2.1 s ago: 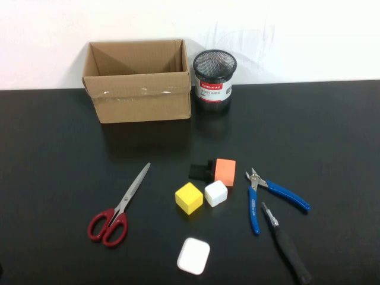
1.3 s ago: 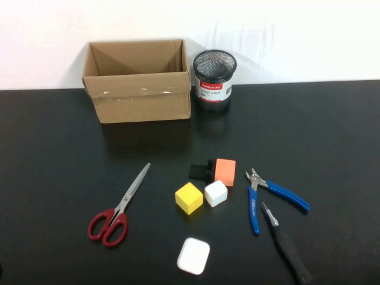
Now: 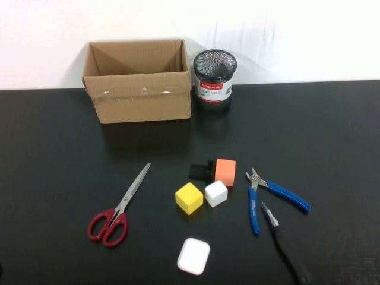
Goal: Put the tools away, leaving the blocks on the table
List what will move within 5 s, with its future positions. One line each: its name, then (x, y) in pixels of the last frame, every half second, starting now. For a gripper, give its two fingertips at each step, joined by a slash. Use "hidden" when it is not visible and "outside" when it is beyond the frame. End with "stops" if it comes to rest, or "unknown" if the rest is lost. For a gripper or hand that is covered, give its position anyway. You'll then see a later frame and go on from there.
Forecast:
black-handled screwdriver: (288, 246) (288, 246) (288, 246) (288, 246) (288, 246) (288, 246) (286, 215) (257, 119) (223, 45) (220, 40) (214, 63)
robot's right gripper: outside outside outside (340, 204)/(340, 204) (279, 227)/(298, 216) (265, 232)/(283, 222) (276, 213)/(276, 213) (235, 47)/(236, 47) outside outside outside

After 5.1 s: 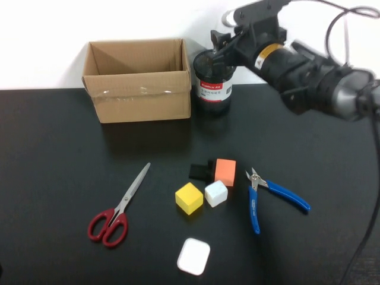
blue-handled cutting pliers: (271, 197) (271, 197) (271, 197) (271, 197) (271, 197) (279, 196) (285, 185) (252, 120) (173, 30) (139, 27) hidden
robot's right gripper: outside (250, 109)/(271, 104) (240, 191)/(261, 189) (236, 189)/(258, 189) (243, 201)/(263, 200) (274, 209)/(290, 204) (283, 205)/(283, 205) (234, 57)/(234, 57) outside outside outside

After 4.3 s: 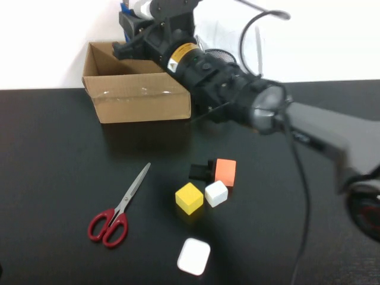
robot's right gripper: outside outside outside outside outside (352, 109)/(352, 109) outside outside outside outside outside

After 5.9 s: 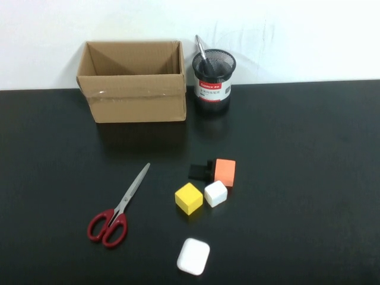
red-handled scissors: (118, 211) (118, 211) (118, 211) (118, 211) (118, 211) (116, 210) (114, 210) (112, 174) (107, 85) (117, 23) (127, 55)
robot's left gripper: outside outside outside outside (70, 160)/(85, 162) (119, 185)/(131, 191) (122, 197)/(134, 203) (126, 198)/(130, 199) (124, 102)/(128, 104) outside (126, 13)/(138, 23)

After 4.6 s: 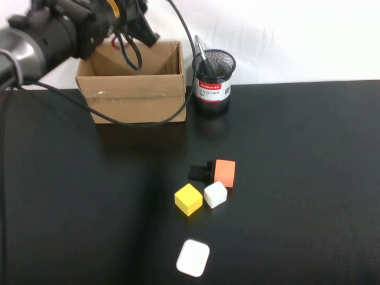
red-handled scissors: (123, 19) (128, 64) hidden hidden hidden hidden hidden hidden hidden hidden hidden
robot's left gripper: outside/(144, 3) (119, 8)/(132, 19) outside outside outside outside outside outside stops

